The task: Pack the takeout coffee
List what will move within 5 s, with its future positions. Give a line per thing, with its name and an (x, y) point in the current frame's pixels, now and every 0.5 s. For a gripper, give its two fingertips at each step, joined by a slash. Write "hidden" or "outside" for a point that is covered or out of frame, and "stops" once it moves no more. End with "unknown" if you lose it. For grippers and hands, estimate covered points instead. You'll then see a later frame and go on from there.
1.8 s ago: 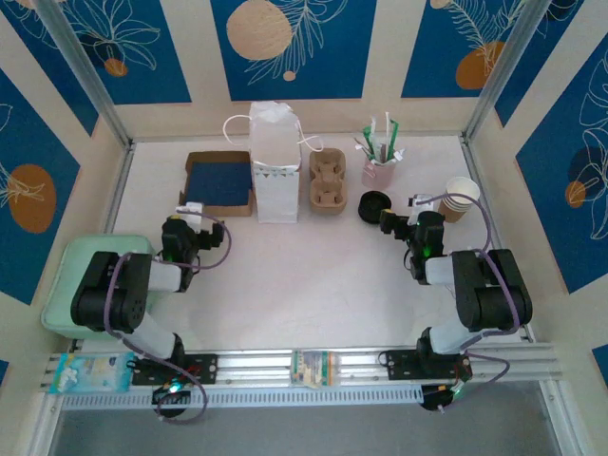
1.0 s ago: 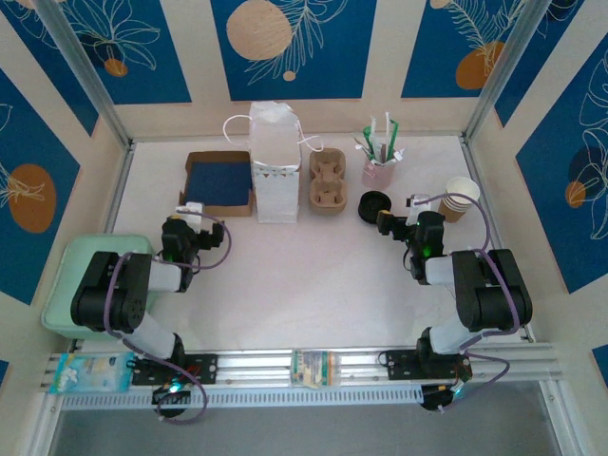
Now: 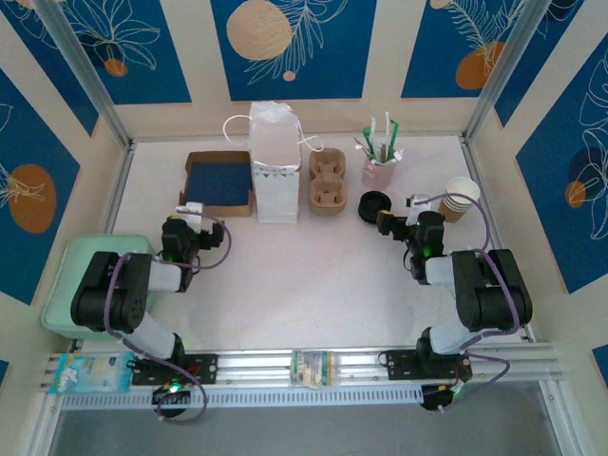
robot's left gripper: (184, 217)/(216, 220) (175, 215)/(208, 216) (159, 207)/(195, 198) (181, 240)/(217, 235) (196, 243)/(231, 241) (207, 241)/(239, 239) (220, 246)/(249, 244) (241, 248)/(268, 248) (250, 252)/(277, 253) stops
robot's right gripper: (387, 213)/(418, 213) (389, 203)/(421, 204) (404, 202)/(434, 217) (399, 213)/(430, 227) (394, 209)/(426, 223) (395, 203)/(425, 217) (411, 188)/(439, 203) (454, 188)/(476, 207) (468, 192)/(486, 210) stops

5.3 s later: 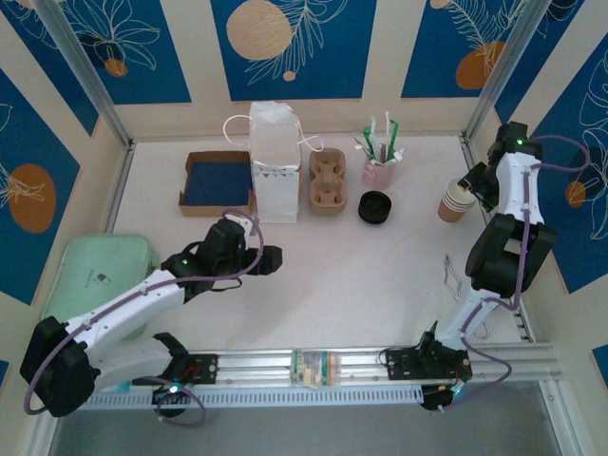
brown paper cup: (459, 196) (459, 196) (459, 196) (459, 196) (459, 196) (458, 195) (456, 195) (455, 194) (457, 189) (461, 177) (448, 162)
robot's right gripper: (468, 193)/(482, 206) (467, 192)/(480, 203) (468, 192)/(483, 205) (469, 194)/(482, 204) (470, 195)/(480, 203) (469, 198)/(478, 205) (471, 200)/(475, 203) (471, 200)/(472, 201) (475, 195)/(475, 195) (480, 186)/(480, 186) (475, 167)/(475, 167)

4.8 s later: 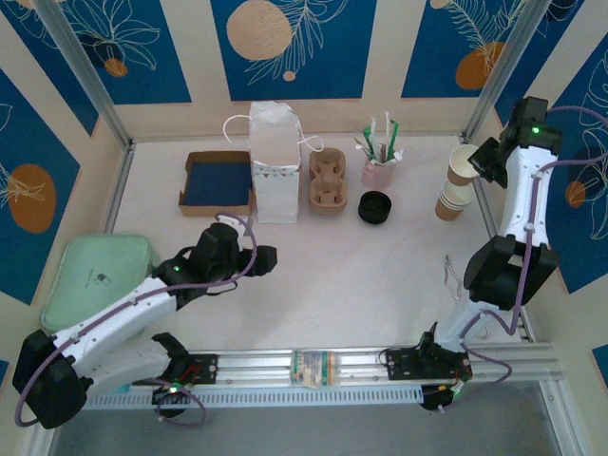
brown paper cup: (464, 165) (426, 158) (392, 188) (358, 218) (324, 249) (322, 259) stops
robot's left gripper: (247, 250)/(273, 252) (250, 249)/(275, 251) (255, 245)/(277, 241) (257, 246)/(278, 240) (257, 247)/(278, 241) (257, 249)/(278, 242) (257, 249)/(278, 242) (257, 249)/(278, 242) (255, 251)/(277, 245) stops
robot's right gripper: (482, 173)/(483, 173) (446, 164)/(446, 164) (384, 189)/(384, 189) (357, 218)/(357, 218) (344, 241)/(344, 241) (340, 253)/(341, 253) (338, 253)/(340, 253) (338, 253)/(346, 252) (363, 216)/(376, 217) (364, 202)/(378, 201) (360, 202)/(373, 200)

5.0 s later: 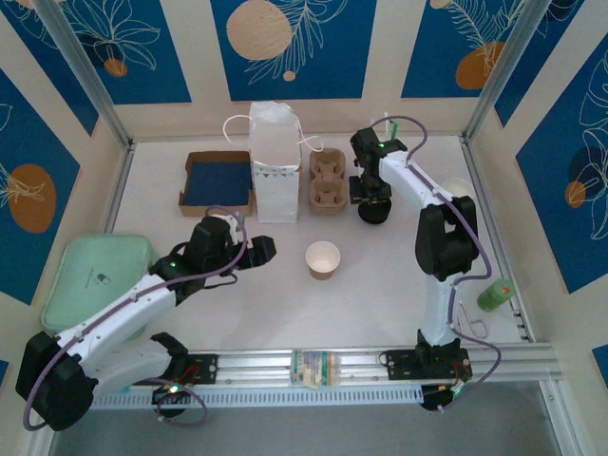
pink straw holder: (379, 168) (378, 168) (378, 167) (377, 166) (377, 166) (377, 166) (378, 162) (379, 156) stops
robot's right gripper: (360, 202)/(373, 200) (360, 201)/(371, 199) (363, 195)/(375, 194) (379, 183)/(390, 184) (381, 177)/(390, 179) (379, 180)/(387, 182) (380, 171)/(387, 173) (382, 164)/(388, 166) (384, 164)/(393, 166) (383, 164)/(395, 167) (359, 185)/(375, 186)

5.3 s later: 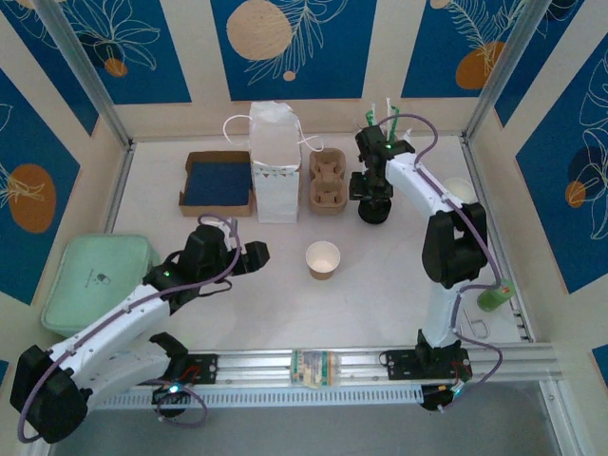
black cup lid: (375, 204) (375, 204) (375, 204) (376, 204) (377, 204) (378, 204) (379, 204) (379, 202) (377, 190) (366, 175) (348, 149)
robot's left gripper: (242, 255)/(265, 250) (242, 255)/(265, 249) (242, 255)/(265, 249) (242, 255)/(265, 249) (243, 255)/(265, 250) (242, 255)/(265, 250) (242, 255)/(265, 249) (242, 255)/(265, 249) (242, 254)/(264, 249) (243, 247)/(266, 243) (261, 219)/(278, 213)
robot's right gripper: (358, 198)/(374, 198) (356, 199)/(370, 199) (359, 204)/(371, 203) (362, 203)/(369, 203) (364, 203)/(368, 203) (364, 203)/(371, 202) (363, 204)/(371, 203) (365, 203)/(369, 202) (363, 191)/(366, 191) (357, 164)/(359, 165) (342, 143)/(343, 144)

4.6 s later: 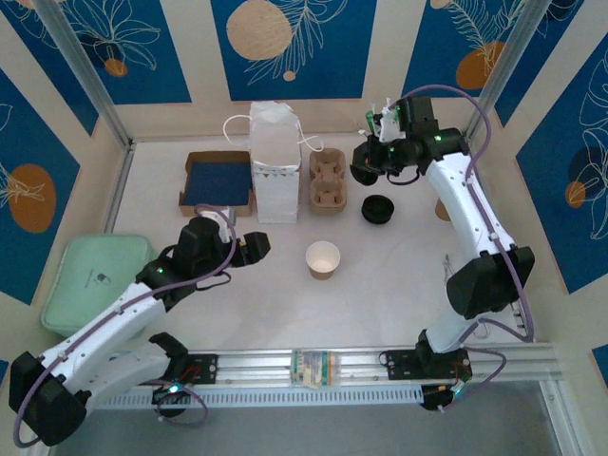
black cup lid: (364, 172) (344, 143) (332, 116) (322, 95) (308, 83) (299, 80) (290, 84) (286, 89) (287, 95) (288, 100) (295, 107)
robot's left gripper: (244, 244)/(267, 239) (264, 210)/(280, 204) (287, 172)/(293, 167) (298, 139)/(290, 134) (290, 122)/(275, 120) (288, 113)/(271, 112) (287, 110)/(268, 108) (284, 107)/(267, 105) (283, 106)/(271, 105) (279, 108)/(273, 107) (288, 115)/(284, 114)
robot's right gripper: (353, 163)/(356, 163) (341, 137)/(342, 138) (340, 107)/(340, 107) (332, 89)/(332, 89) (320, 75)/(320, 75) (315, 72)/(314, 72) (310, 75)/(310, 75) (301, 86)/(300, 86) (305, 93)/(305, 93) (314, 99)/(312, 100) (324, 114)/(317, 117)

